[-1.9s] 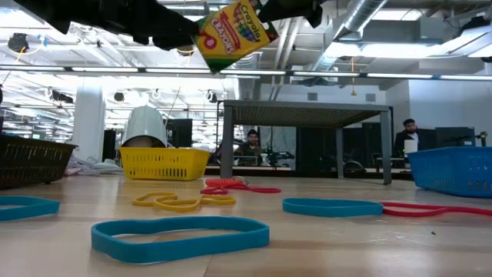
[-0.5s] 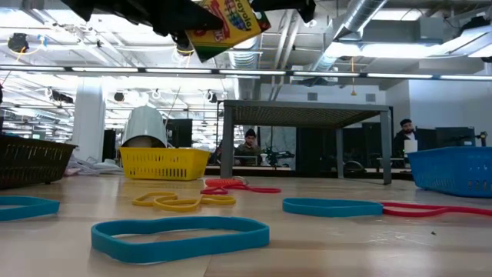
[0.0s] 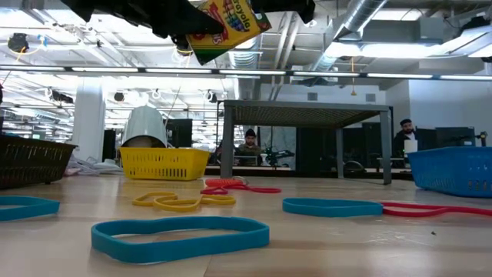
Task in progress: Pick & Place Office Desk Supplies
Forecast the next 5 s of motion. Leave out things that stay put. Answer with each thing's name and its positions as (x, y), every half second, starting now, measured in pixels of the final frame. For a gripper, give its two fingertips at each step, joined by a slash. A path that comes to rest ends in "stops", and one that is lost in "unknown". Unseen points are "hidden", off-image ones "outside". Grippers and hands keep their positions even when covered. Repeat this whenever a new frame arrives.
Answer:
Crayola crayon box: (228, 25) (206, 21) (183, 31) (164, 68) (165, 104) (166, 120) (166, 135) (171, 148) (170, 155) (168, 158) (168, 158)
robot's left gripper: (224, 31)/(223, 29) (217, 41)/(217, 40) (173, 31)/(173, 30) (164, 78)/(164, 77) (164, 108)/(164, 109) (165, 119)/(165, 120) (164, 137)/(164, 138) (169, 151)/(169, 152) (169, 152)/(168, 155) (171, 137)/(169, 143) (182, 84)/(175, 79)
robot's right gripper: (254, 6)/(255, 10) outside/(254, 14) outside/(269, 3) (293, 17)/(296, 28) (327, 52)/(330, 58) (352, 75)/(356, 81) (346, 70)/(350, 76) stops

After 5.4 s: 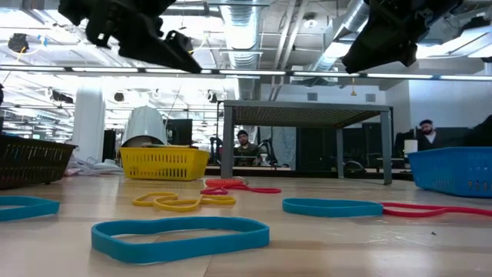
orange-red spiral coil band: (224, 183) (224, 183) (224, 183) (224, 183) (224, 183) (223, 182) (212, 177) (197, 178) (194, 182) (192, 182) (187, 182)
robot's left gripper: (200, 72)/(184, 69) (218, 116)/(198, 119) (217, 157)/(194, 163) (220, 177)/(199, 187) (217, 181)/(205, 185) (212, 182)/(209, 183) (199, 184)/(199, 184) (187, 179)/(187, 179) (187, 179)/(184, 180) (191, 178)/(181, 181) (192, 186)/(182, 188)
robot's right gripper: (344, 64)/(347, 71) (343, 61)/(347, 69) (345, 61)/(348, 68) (344, 60)/(347, 68) (344, 58)/(347, 66) (348, 53)/(350, 62) (348, 53)/(350, 62) (347, 52)/(350, 61) (347, 52)/(349, 61) stops

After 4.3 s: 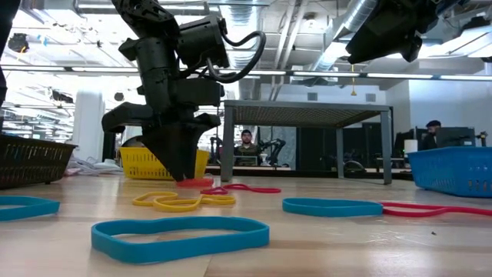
orange-red spiral coil band: (194, 182) (189, 182) (184, 182) (179, 175) (214, 74) (241, 1) (244, 0) (242, 0) (243, 0) (241, 2) (253, 1)
robot's left gripper: (189, 179)/(180, 181) (190, 183)/(180, 185) (186, 188)/(183, 188) (176, 172)/(176, 172) (217, 41)/(217, 41) outside outside outside outside outside outside
robot's right gripper: (347, 52)/(349, 61) (346, 50)/(348, 59) (346, 48)/(348, 58) (346, 48)/(349, 58) (319, 6)/(319, 16) outside outside outside outside outside outside

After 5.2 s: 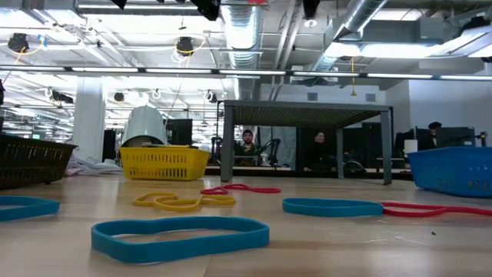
orange-red spiral coil band: (257, 0) (338, 39) (415, 82) (462, 126) (470, 149) (470, 149) (474, 157) (479, 164) stops
robot's left gripper: outside outside (201, 43)/(192, 31) (199, 54)/(189, 44) (204, 51)/(192, 39) (208, 67)/(197, 58) (208, 58)/(194, 47) (236, 92)/(221, 88) (242, 139)/(224, 142) (235, 165)/(216, 170) (249, 160)/(234, 165)
robot's right gripper: outside (323, 31)/(323, 31) (413, 70)/(413, 70) (468, 127)/(468, 127) (473, 144)/(473, 144) (472, 144)/(472, 144) (470, 145)/(474, 144) (464, 148)/(477, 143) (445, 132)/(457, 129) (403, 89)/(413, 93) (396, 86)/(407, 92)

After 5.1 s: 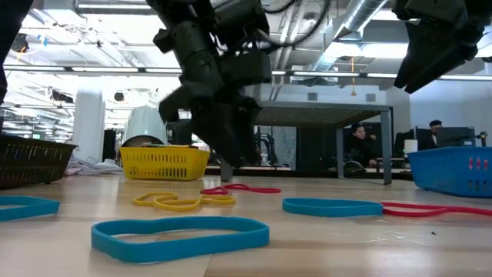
red rubber band: (240, 189) (240, 189) (232, 177) (224, 166) (205, 138) (187, 104) (105, 51) (52, 56) (34, 95) (19, 125) hidden
robot's left gripper: (253, 164)/(238, 169) (246, 192)/(232, 196) (234, 199)/(234, 199) (223, 155)/(223, 155) (213, 117)/(213, 117) (181, 78)/(181, 78) (109, 39)/(109, 39) (49, 34)/(49, 34) (2, 89)/(2, 89) outside outside
robot's right gripper: (396, 86)/(406, 91) (394, 85)/(405, 91) (393, 83)/(404, 90) (393, 84)/(403, 90) (393, 84)/(403, 90) (392, 83)/(402, 89) (391, 82)/(401, 89) (387, 79)/(398, 88) stops

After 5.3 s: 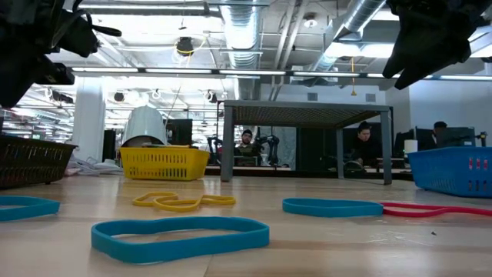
blue rubber band: (14, 208) (14, 208) (14, 208) (14, 208) (14, 208) (14, 208) (15, 209) (24, 210) (36, 156) (46, 55) (31, 55)
robot's left gripper: (3, 106)/outside (49, 95)/(25, 76) (71, 72)/(29, 43) (64, 138)/outside (47, 180)/outside (46, 205)/outside (42, 219)/outside (17, 223)/(14, 224) (24, 115)/(24, 115) (55, 15)/(55, 15) (12, 94)/(12, 94)
robot's right gripper: (384, 76)/(396, 87) (384, 76)/(396, 87) (383, 75)/(395, 86) (383, 71)/(394, 84) (382, 69)/(392, 82) (379, 54)/(389, 73) (376, 51)/(386, 71) stops

